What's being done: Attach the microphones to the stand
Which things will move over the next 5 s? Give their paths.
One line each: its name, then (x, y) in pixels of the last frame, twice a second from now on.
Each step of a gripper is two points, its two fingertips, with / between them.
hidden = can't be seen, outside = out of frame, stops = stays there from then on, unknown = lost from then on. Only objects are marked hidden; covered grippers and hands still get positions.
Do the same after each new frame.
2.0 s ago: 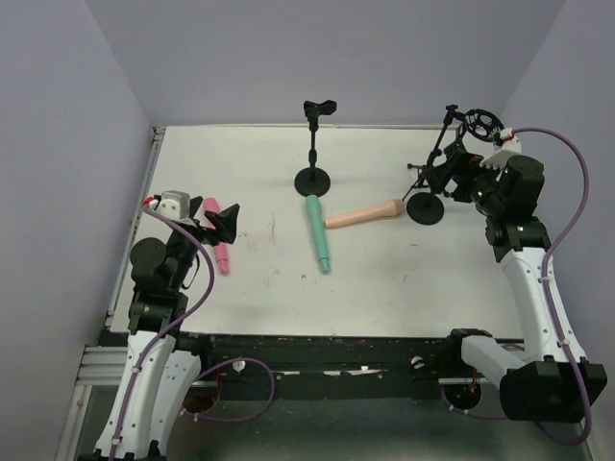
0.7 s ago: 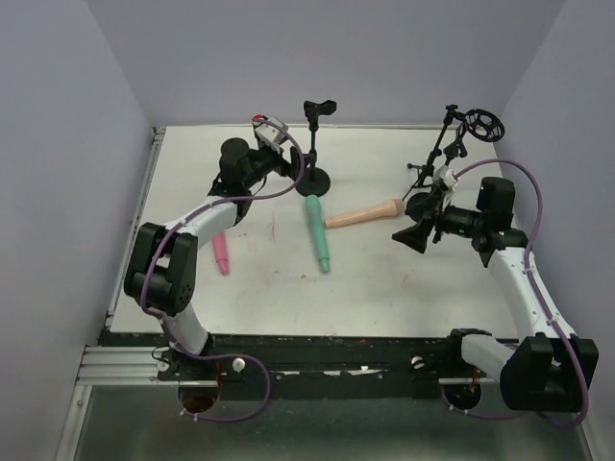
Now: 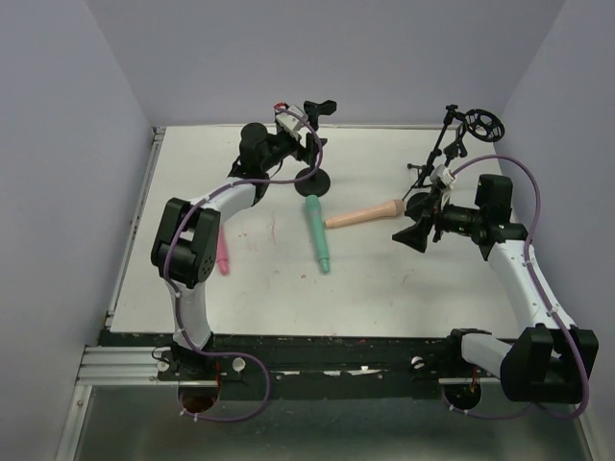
black round-base microphone stand: (313, 154) (313, 154) (308, 150) (301, 147) (283, 164) (280, 210) (284, 231) stops
robot's left gripper: (306, 121)/(325, 138) (308, 114)/(327, 128) (312, 116)/(321, 122) (310, 114)/(317, 119) (284, 119)/(291, 124) (279, 182)/(286, 187) (286, 199)/(293, 204) (273, 195)/(297, 208) (249, 214)/(279, 229) (229, 231)/(261, 244) (217, 235)/(251, 244)
robot's right gripper: (393, 235)/(405, 213) (393, 236)/(405, 213) (393, 236)/(405, 213) (393, 236)/(405, 213) (393, 236)/(405, 213) (393, 235)/(405, 213) (393, 237)/(404, 214) (393, 238)/(404, 215) (390, 241)/(399, 219) (332, 260)/(344, 240) (314, 244)/(336, 238)

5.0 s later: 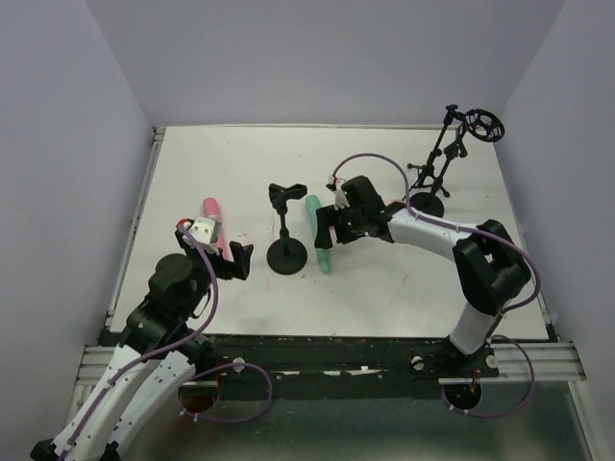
green microphone: (318, 232) (320, 231) (325, 199) (329, 166) (328, 149) (322, 155) (323, 157) (329, 156) (335, 156) (337, 158) (333, 171)
robot's left gripper: (217, 235)/(251, 244) (216, 235)/(250, 244) (214, 234)/(249, 244) (221, 218)/(250, 232) (285, 158)/(304, 165) (320, 150)/(339, 154) (325, 144)/(333, 145) (329, 142)/(338, 146) (339, 143)/(348, 149) (332, 142)/(352, 158) (256, 178)/(282, 212)
robot's right gripper: (315, 245)/(337, 238) (315, 245)/(332, 239) (316, 244)/(327, 241) (327, 191)/(336, 186) (334, 167)/(340, 158) (331, 183)/(334, 173) (331, 184)/(333, 175) (334, 210)/(332, 187) (335, 208)/(331, 192) (335, 206)/(332, 196) (340, 217)/(338, 203)

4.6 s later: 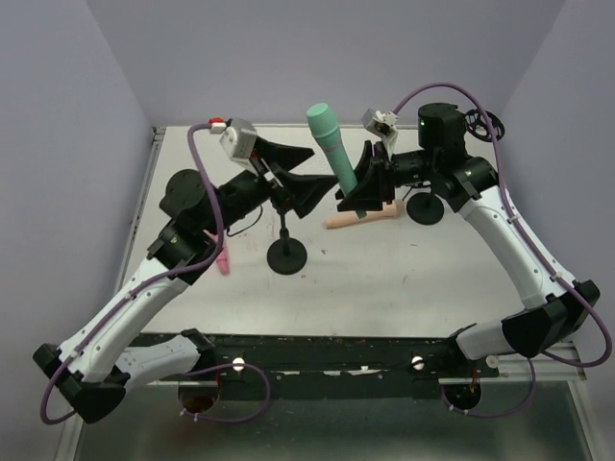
green microphone: (337, 159) (331, 175) (326, 187) (323, 184) (320, 183) (318, 181) (315, 180) (305, 184) (295, 188) (295, 190) (298, 195)
robot's left gripper: (313, 149)/(336, 174) (259, 191)/(282, 226) (266, 180)/(281, 217) (272, 174)/(284, 207) (277, 180)/(285, 203) (276, 182)/(285, 211) (279, 190)/(282, 199) (277, 193)/(281, 201) (274, 195)/(278, 203) stops
robot's right gripper: (337, 208)/(334, 197) (339, 220)/(335, 206) (334, 222)/(330, 209) (329, 218)/(325, 206) (327, 217)/(323, 205) (325, 215)/(321, 204) (322, 215)/(318, 204) (312, 216)/(308, 204) (305, 226)/(301, 215) (298, 230)/(294, 219) (297, 235)/(294, 224)

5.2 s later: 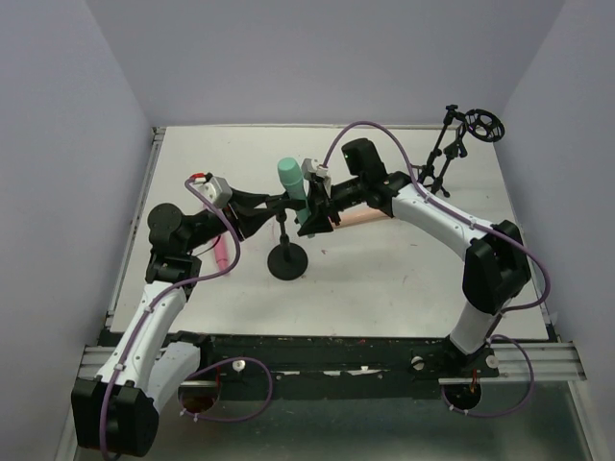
black round-base microphone stand: (285, 239) (286, 246) (286, 246) (288, 245) (288, 245) (288, 245) (287, 243) (269, 195) (225, 158) (194, 137) (195, 144)
green microphone: (297, 196) (302, 202) (301, 202) (304, 203) (305, 204) (305, 204) (304, 204) (274, 139) (226, 101) (192, 80) (190, 89)
robot's left gripper: (271, 197)/(277, 207) (264, 196)/(282, 222) (258, 206)/(278, 237) (260, 214)/(279, 242) (280, 213)/(294, 241) (287, 215)/(299, 233) (293, 225)/(293, 225) (270, 173)/(270, 173) (217, 123)/(217, 123) (189, 113)/(189, 113) (188, 125)/(192, 125)
robot's right gripper: (297, 235)/(294, 223) (297, 239)/(293, 221) (311, 247)/(303, 214) (334, 250)/(328, 215) (353, 279)/(345, 247) (354, 278)/(345, 245) (356, 276)/(348, 242) (357, 277)/(348, 243) (357, 281)/(348, 248) (358, 283)/(347, 253) (358, 284)/(347, 255)

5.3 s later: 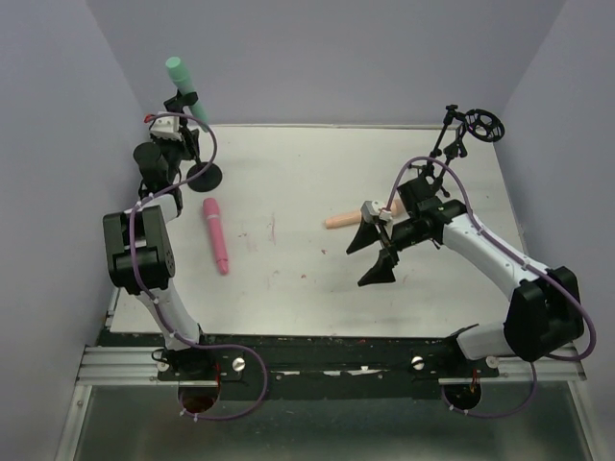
black round-base microphone stand: (437, 184) (437, 184) (437, 184) (437, 184) (437, 184) (437, 184) (437, 184) (437, 184) (440, 180) (438, 177) (394, 215)
robot's left gripper: (179, 126)/(196, 129) (161, 153)/(193, 152) (174, 167)/(206, 167) (225, 207)/(249, 212) (228, 211)/(252, 218) (228, 211)/(252, 218) (230, 212)/(253, 218) (230, 212)/(253, 218) (231, 212)/(254, 219) (236, 211)/(257, 220) (242, 209)/(260, 222)
robot's right gripper: (357, 283)/(347, 253) (359, 282)/(348, 250) (373, 263)/(370, 228) (412, 182)/(438, 163) (450, 155)/(484, 153) (429, 198)/(458, 187) (424, 185)/(453, 172) (435, 171)/(445, 166) (438, 166)/(442, 164) (443, 149)/(446, 148) (383, 204)/(383, 202)

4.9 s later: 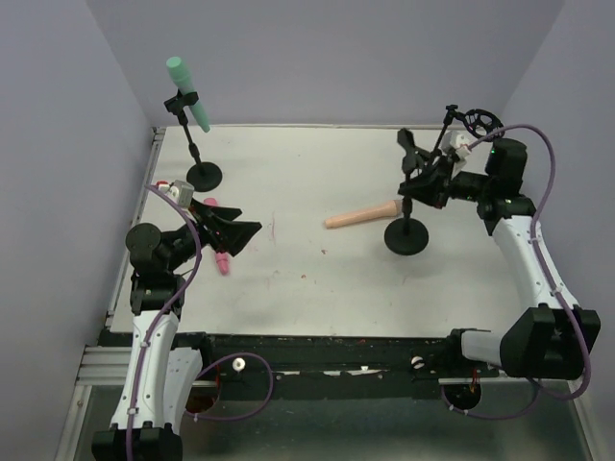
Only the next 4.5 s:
black round-base microphone stand: (406, 200) (368, 247) (370, 247) (379, 246) (379, 246) (379, 246) (379, 246) (367, 241) (355, 237) (349, 232)
robot's left gripper: (241, 209)/(260, 222) (248, 211)/(263, 228) (250, 211)/(264, 228) (252, 212)/(266, 230) (262, 219)/(276, 241) (323, 231)/(337, 264) (377, 214)/(389, 244) (392, 223)/(395, 229) (365, 215)/(365, 215) (349, 206)/(360, 214)
robot's right gripper: (398, 189)/(399, 186) (354, 239)/(354, 236) (355, 244)/(354, 240) (371, 248)/(367, 233) (392, 237)/(397, 213) (412, 219)/(428, 198) (408, 224)/(424, 206) stops

